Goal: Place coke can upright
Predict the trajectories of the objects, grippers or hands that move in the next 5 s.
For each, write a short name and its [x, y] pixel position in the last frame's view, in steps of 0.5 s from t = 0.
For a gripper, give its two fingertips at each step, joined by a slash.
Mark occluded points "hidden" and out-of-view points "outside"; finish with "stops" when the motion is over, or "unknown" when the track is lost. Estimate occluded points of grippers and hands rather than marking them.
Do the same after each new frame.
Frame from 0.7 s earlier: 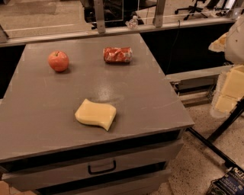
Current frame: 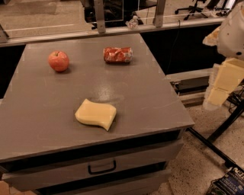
red coke can: [118, 55] [118, 55] [118, 55] [118, 55] [118, 55] [118, 55] [118, 55] [118, 55] [118, 55] [118, 54] [118, 49]
robot gripper: [209, 107]/[204, 42] [187, 90]/[186, 32] [164, 74]/[167, 22] [152, 73]/[153, 26] [149, 73]/[152, 27] [139, 70]/[140, 26] [128, 67]/[128, 26] [121, 67]/[122, 30] [116, 66]/[117, 34] [113, 63]/[115, 43] [112, 56]/[114, 41]

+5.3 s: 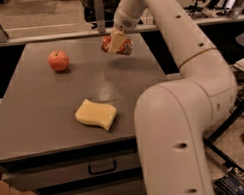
red coke can: [117, 45] [122, 36] [122, 40] [115, 46] [112, 47] [112, 50] [112, 53] [112, 56] [113, 58] [115, 58] [117, 58]
robot gripper: [112, 52]/[114, 37] [116, 42]/[118, 28] [115, 46]/[119, 32] [108, 51]/[112, 37] [106, 52]/[110, 38] [106, 54]/[110, 41] [106, 56]/[110, 44] [107, 59]/[110, 47] [108, 61]/[111, 49] [112, 66]/[121, 49] [117, 72]/[131, 48]

